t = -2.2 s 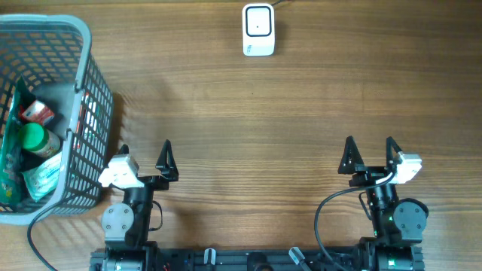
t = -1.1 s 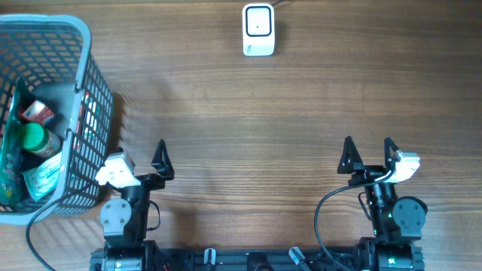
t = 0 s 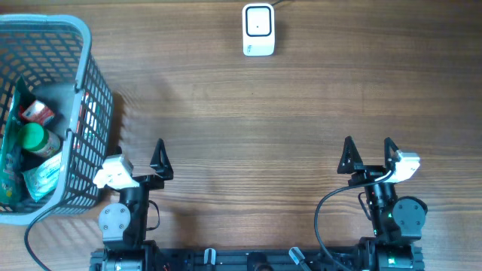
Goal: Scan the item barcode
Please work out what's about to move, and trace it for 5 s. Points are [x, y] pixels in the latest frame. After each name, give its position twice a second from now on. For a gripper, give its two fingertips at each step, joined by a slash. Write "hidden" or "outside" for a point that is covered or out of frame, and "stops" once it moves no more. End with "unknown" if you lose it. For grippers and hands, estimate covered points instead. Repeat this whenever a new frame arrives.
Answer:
green-lidded jar: [40, 140] [40, 140] [40, 140] [40, 140] [40, 140] [40, 140] [40, 140] [40, 140] [40, 142] [77, 118] [136, 76]
robot's left gripper: [121, 146]/[158, 141] [121, 146]/[158, 141] [137, 143]/[173, 145] [137, 141]/[177, 148] [77, 109]/[123, 91] outside [29, 152]/[42, 113] [18, 158]/[28, 119] [32, 154]/[38, 132] [8, 128]/[12, 105] [79, 82]/[93, 61]

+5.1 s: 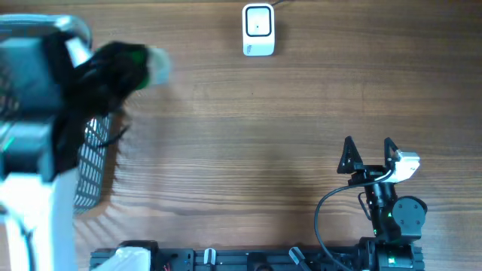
green-lidded jar: [148, 67] [185, 85] [222, 104] [258, 122] stops
large green and white pouch: hidden hidden hidden [41, 148] [41, 148] [41, 148] [41, 148] [67, 114] [99, 72] [252, 99] [314, 135]
robot's left gripper: [128, 73]/[145, 55] [233, 98]/[254, 90] [256, 105]/[273, 123] [246, 73]/[269, 110] outside [58, 150]/[39, 122] [72, 161]/[48, 138] [40, 153]/[40, 153] [27, 86]/[27, 86] [281, 87]/[281, 87] [299, 117]/[315, 122]

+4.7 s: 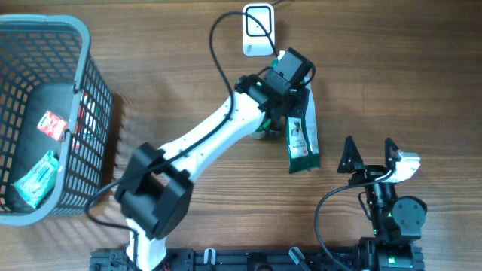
large green and white pouch: [300, 117] [324, 148] stops
light teal wipes pack: [37, 179] [37, 179] [37, 179] [37, 179] [37, 179] hidden [42, 122] [191, 132] [236, 161] stops
small red tissue pack: [52, 125] [52, 125] [52, 125] [52, 125] [52, 125] [52, 125] hidden [52, 125] [52, 125] [52, 125] [51, 111]
robot's left gripper: [299, 103]/[299, 103] [277, 91]/[311, 100] outside/[17, 108] [26, 175]/[16, 130] [55, 189]/[46, 157] [56, 181]/[54, 170] [26, 141]/[21, 122] [215, 150]/[227, 141] [158, 104]/[194, 73] outside [50, 144]/[64, 112]

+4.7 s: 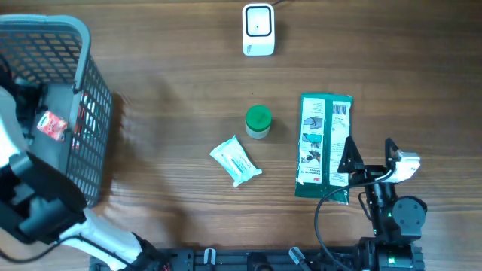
small red tissue pack: [52, 125] [51, 101] [50, 77] hidden hidden [274, 166] stops
small green and white gum pack: [91, 120] [91, 120] [91, 120] [91, 120] [91, 120] hidden [91, 120] [93, 122] [95, 124] [96, 126] [80, 129]
red stick sachet: [81, 121] [81, 121] [81, 121] [81, 121] [81, 121] hidden [81, 121] [83, 124] [86, 127] [88, 129] [70, 134]
robot's left gripper: [27, 136]/[40, 99] [58, 141]/[69, 119] [6, 101]/[12, 85] [226, 106]/[241, 100] [272, 157]/[287, 159] [236, 107]/[281, 108] outside [45, 114]/[75, 95] [71, 100]/[104, 91] [90, 119]/[111, 113] [67, 126]/[83, 122]

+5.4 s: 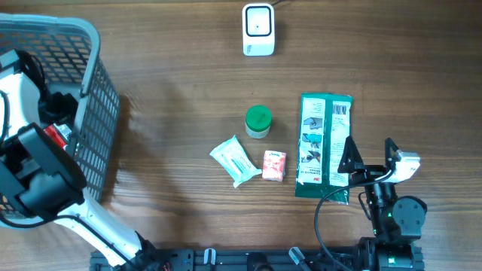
small green and white gum pack: [66, 132] [65, 132] [61, 131] [62, 121] [108, 90] [236, 117] stops
red stick sachet: [55, 137] [56, 139] [55, 139] [54, 139] [53, 138] [53, 138] [53, 138] [53, 138] [53, 138] [52, 137] [106, 109]
robot's left gripper: [43, 137]/[77, 118] [58, 133]/[77, 110] [67, 135]/[82, 115] [67, 125]/[72, 119] [85, 65]/[95, 58] [186, 119]/[198, 115] [118, 65]/[165, 47] [2, 144]/[19, 102] [49, 146]/[64, 121] [58, 141]/[58, 141] [15, 82]/[15, 82]

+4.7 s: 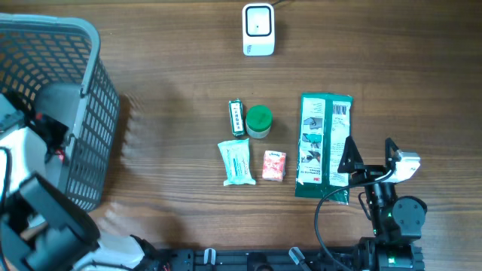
red stick sachet: [51, 137] [143, 90] [212, 139] stops
robot's left gripper: [55, 141]/[55, 141] [141, 93]/[141, 93] [211, 140]/[211, 140] [185, 122]/[220, 112] [164, 113]/[200, 99] [162, 100]/[198, 86] outside/[28, 10] outside outside outside [9, 238]/[51, 199]
robot's right gripper: [349, 137]/[385, 139] [349, 137]/[386, 139] [349, 137]/[386, 139] [349, 137]/[385, 139] [349, 137]/[386, 139] [349, 137]/[385, 139] [349, 137]/[385, 139] [348, 138]/[384, 139] [348, 138]/[384, 139] [350, 128]/[381, 128] [319, 81]/[344, 89]

